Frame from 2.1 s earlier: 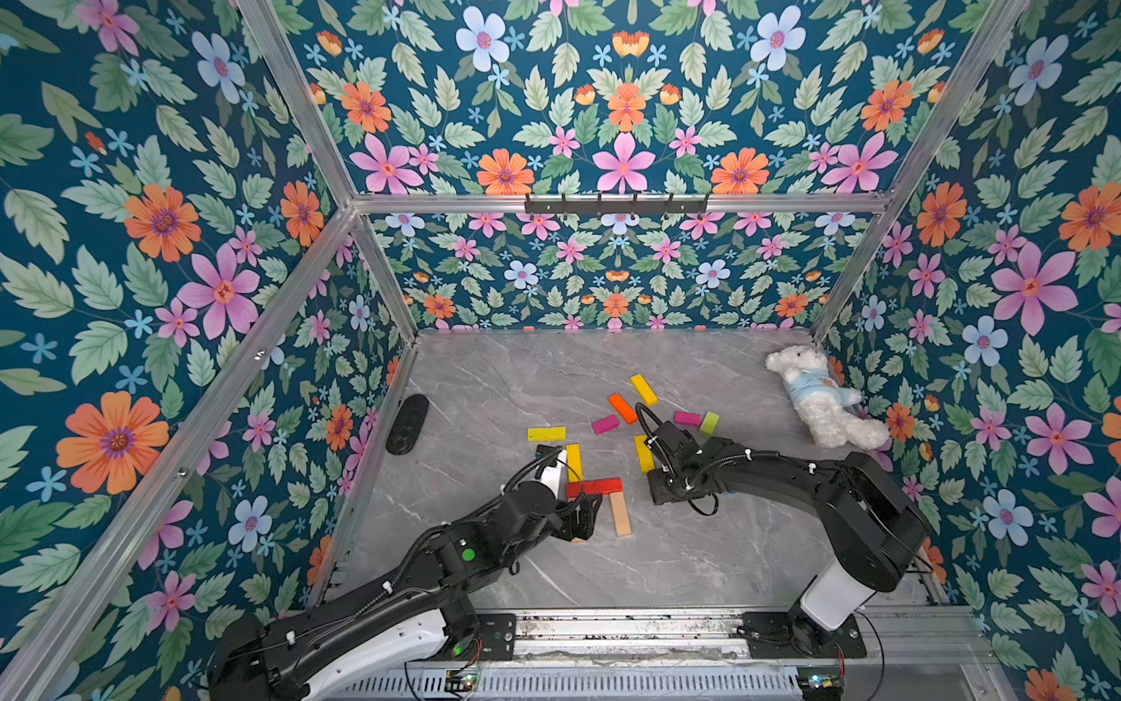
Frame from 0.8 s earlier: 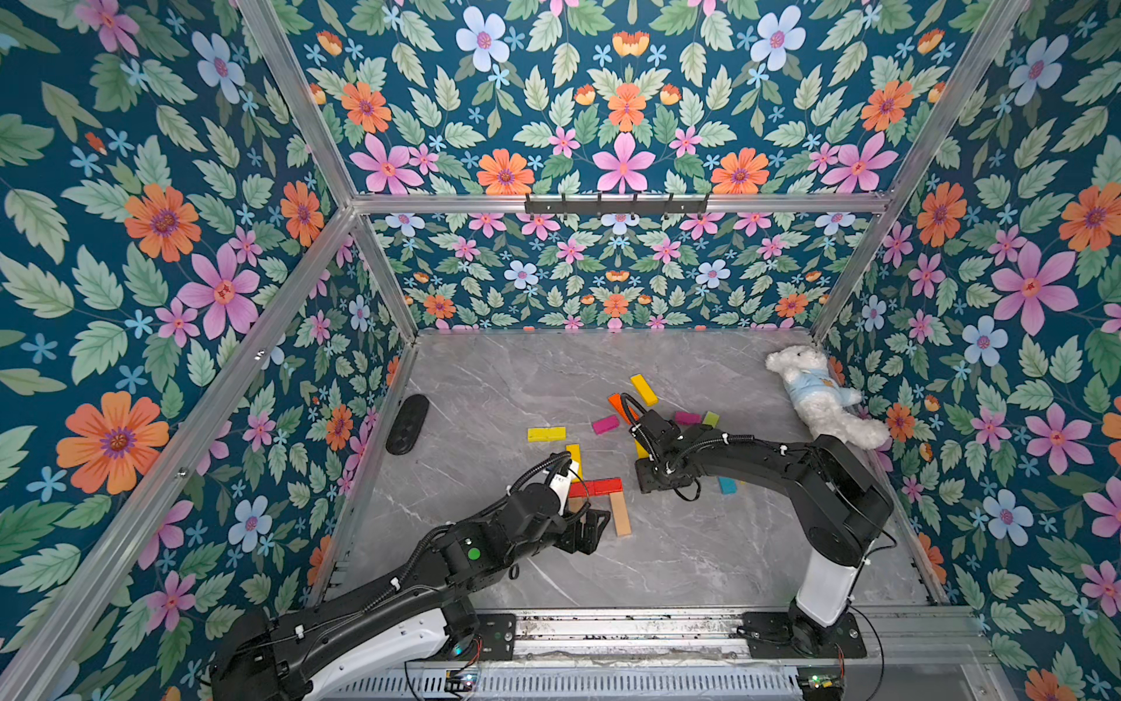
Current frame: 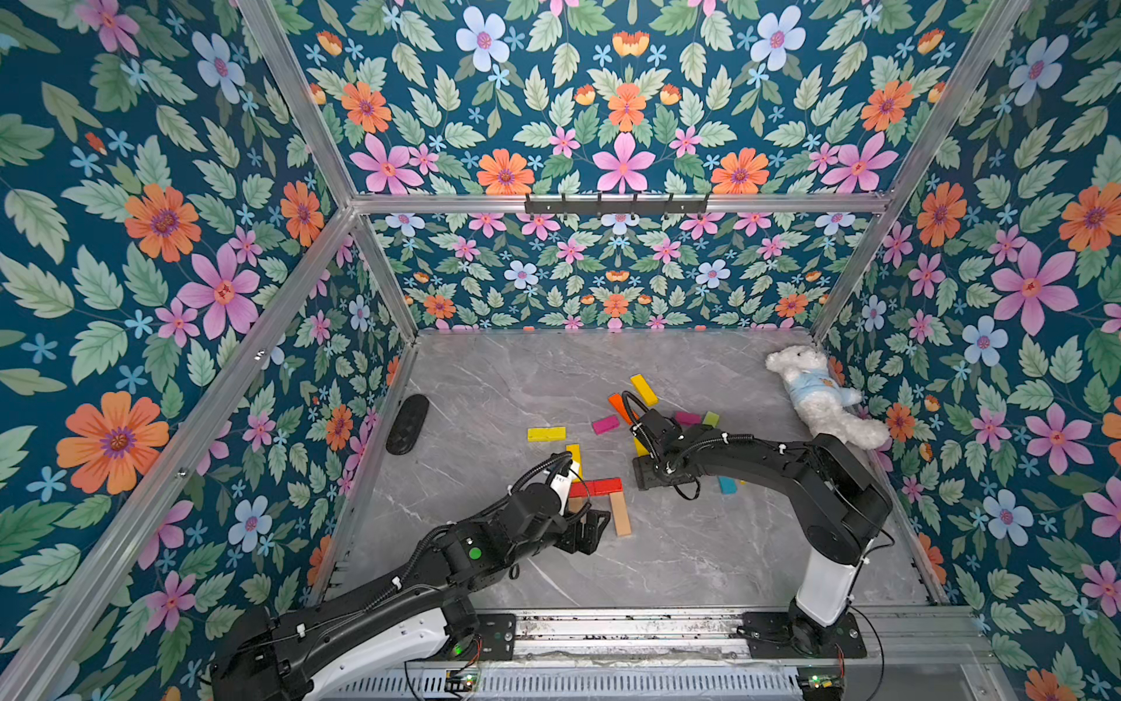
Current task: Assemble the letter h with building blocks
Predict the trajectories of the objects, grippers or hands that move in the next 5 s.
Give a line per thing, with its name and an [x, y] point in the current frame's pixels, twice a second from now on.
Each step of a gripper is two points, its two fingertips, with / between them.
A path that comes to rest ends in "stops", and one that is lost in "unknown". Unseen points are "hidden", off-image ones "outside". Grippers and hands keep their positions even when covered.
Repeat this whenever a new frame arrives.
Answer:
short lime green block: [709, 422] [709, 423] [709, 424] hidden hidden hidden hidden [697, 519] [695, 519] [685, 517] hidden
right gripper: [643, 485]/[639, 463] [659, 471]/[651, 450] [704, 444]/[688, 426] [719, 438]/[700, 423] [714, 447]/[696, 434] [708, 468]/[690, 456] [700, 508]/[680, 496] [708, 512]/[687, 501] [706, 528]/[689, 517] [690, 526]/[681, 508] [676, 516]/[673, 490]

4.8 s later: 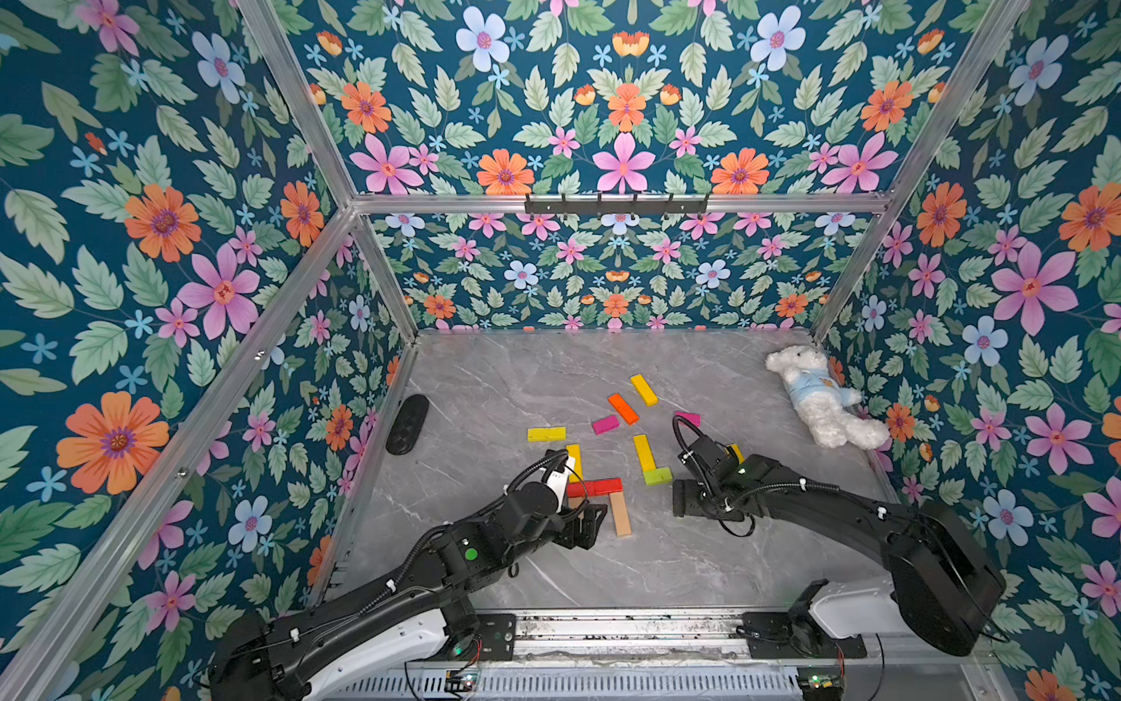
right gripper: [678, 513]/[676, 487] [674, 519]/[669, 494] [678, 502]/[673, 477] [681, 471]/[678, 449] [679, 474]/[676, 451] [681, 476]/[678, 452] [693, 475]/[690, 451] [689, 476]/[689, 452] stops

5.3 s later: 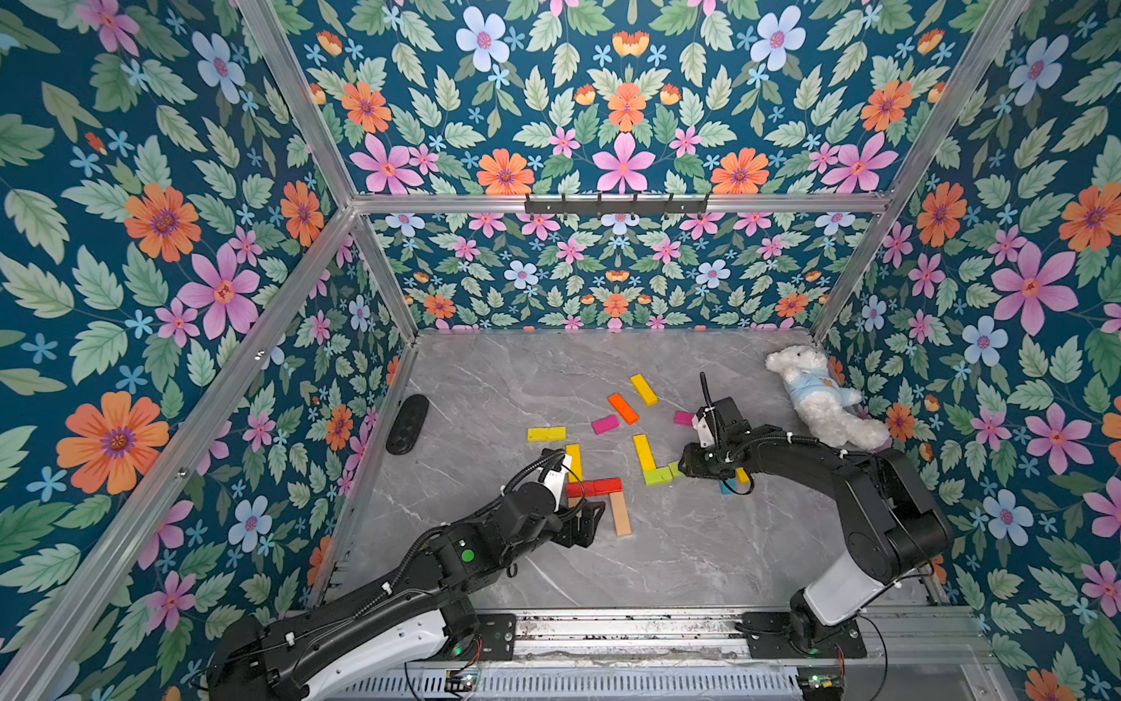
right gripper: [683, 473]/[685, 450] [687, 482]/[688, 457] [685, 471]/[685, 449] [681, 454]/[678, 433] [676, 461]/[673, 438] [694, 463]/[698, 447] [711, 466]/[724, 456] [726, 468]/[745, 462] [729, 466]/[748, 461] [730, 464]/[750, 461] [725, 449]/[744, 447]

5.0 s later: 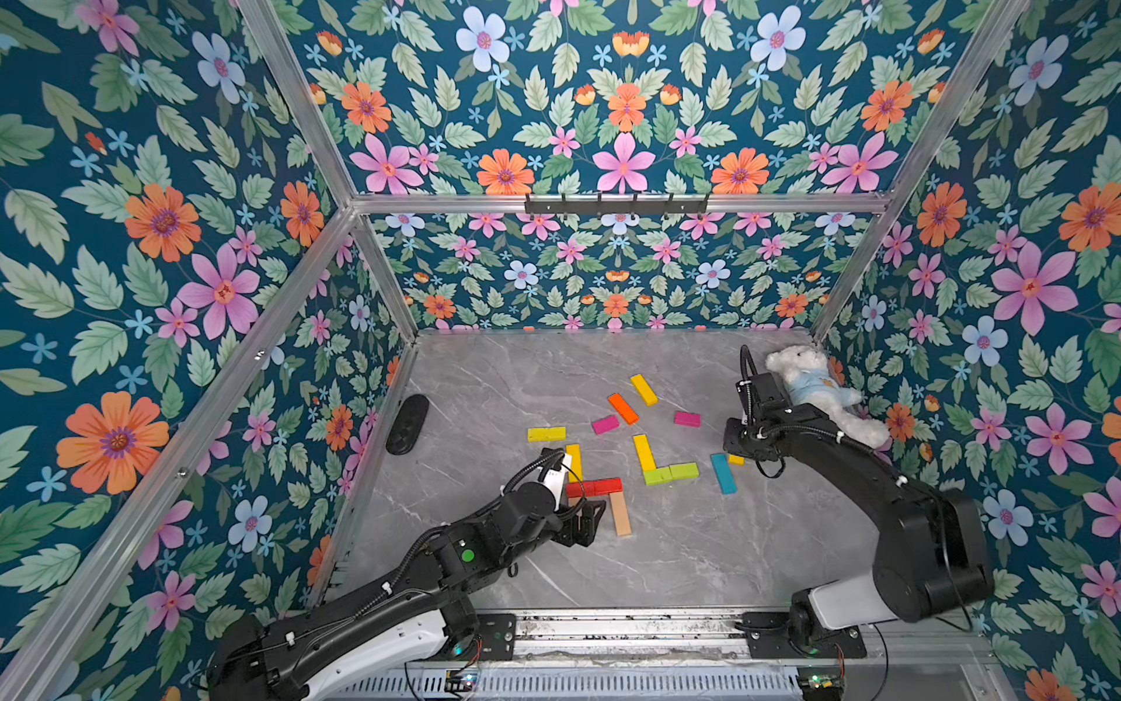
long yellow block: [734, 447] [706, 476] [677, 505] [660, 520] [658, 514] stops
right gripper: [725, 449]/[744, 447] [695, 477]/[715, 475] [665, 505]/[687, 504] [646, 520]/[669, 519] [644, 515]/[668, 514] [643, 513]/[667, 512] [644, 513]/[667, 511] [645, 512]/[667, 510] [644, 510]/[667, 509] [643, 494]/[666, 491] [642, 458]/[662, 452]

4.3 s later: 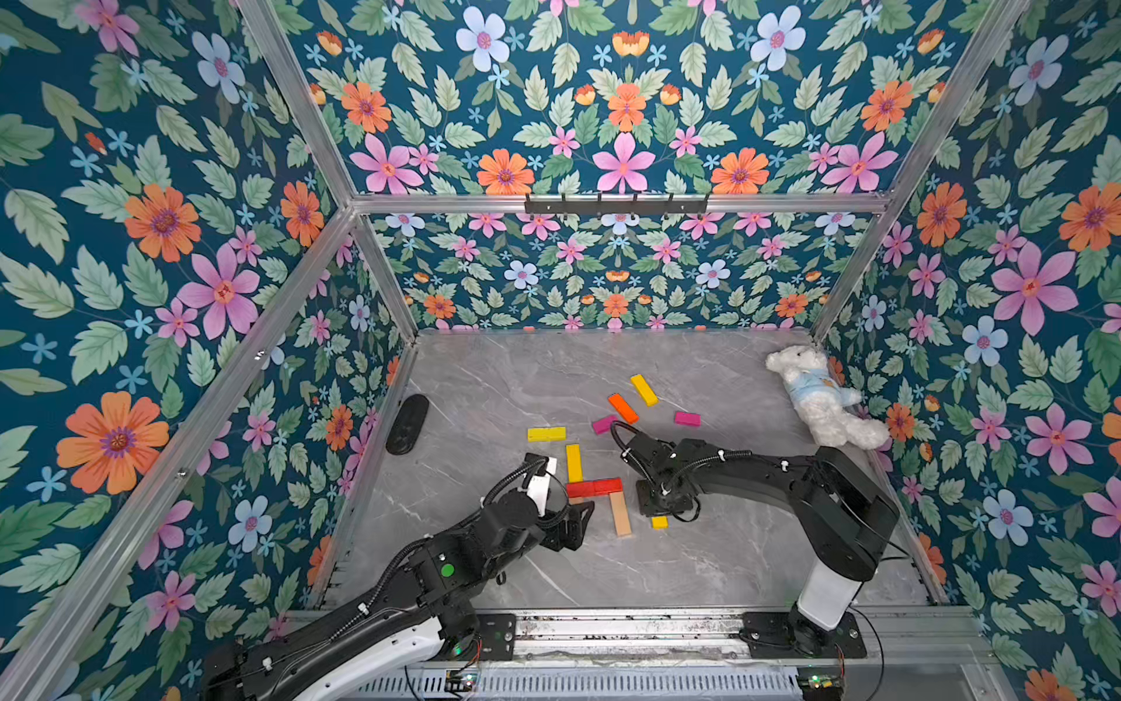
long yellow block: [643, 389] [643, 389] [643, 389] [643, 389] [643, 389] [645, 392] hidden hidden [704, 524] [699, 512] [698, 508]
left gripper: [592, 505]/[578, 543] [593, 502]/[580, 540] [594, 499]/[581, 536] [595, 496]/[583, 533] [597, 491]/[587, 528] [600, 492]/[590, 528] [614, 499]/[602, 532] [639, 510]/[622, 540] stops
right gripper: [643, 508]/[667, 506] [642, 473]/[663, 468] [642, 437]/[659, 429] [641, 401]/[655, 391] [636, 394]/[653, 387] [637, 394]/[655, 390] [653, 419]/[671, 415] [681, 464]/[701, 461] [695, 529]/[716, 528] [692, 515]/[711, 513] [690, 513]/[710, 511]

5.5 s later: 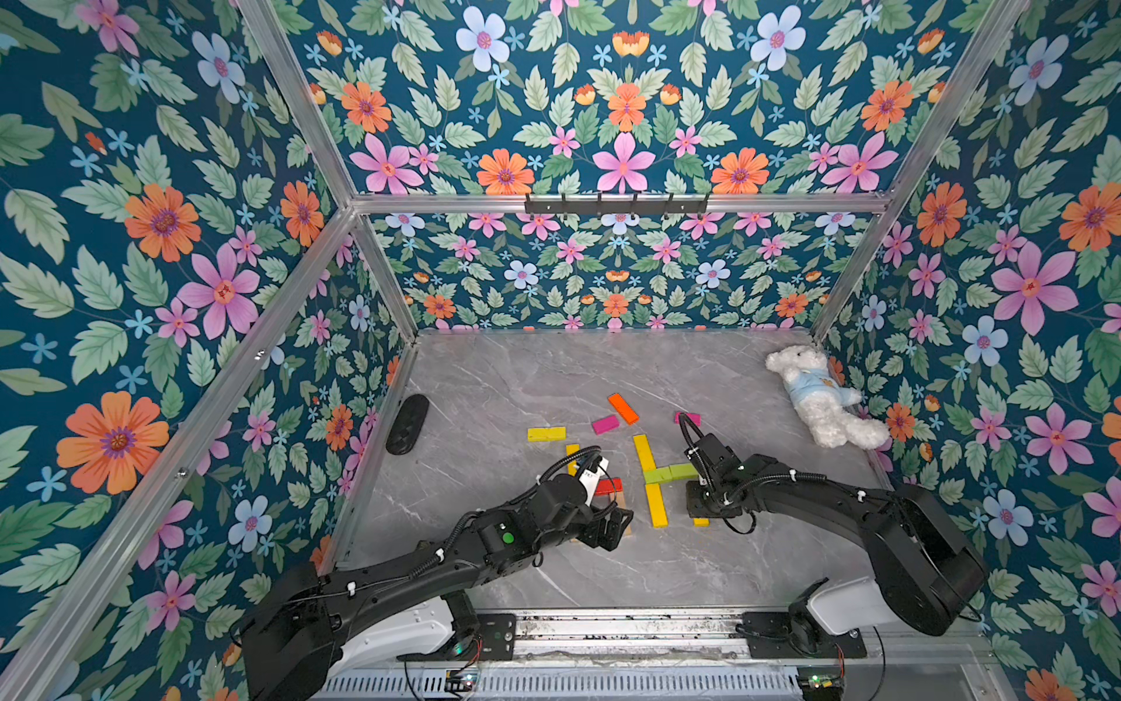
left gripper: [631, 512]/[613, 543] [631, 511]/[613, 543] [631, 510]/[613, 543] [631, 509]/[613, 542] [631, 508]/[613, 541] [631, 508]/[613, 540] [631, 508]/[613, 540] [601, 454]/[594, 487] [580, 437]/[564, 466] [564, 423]/[539, 450] [564, 419]/[540, 456]
right gripper: [688, 510]/[709, 508] [699, 529]/[716, 529] [702, 537]/[716, 539] [697, 531]/[711, 532] [696, 527]/[710, 528] [695, 522]/[709, 524] [699, 520]/[713, 522] [690, 475]/[701, 461] [687, 461]/[699, 447] [686, 450]/[698, 437] [688, 450]/[701, 438]

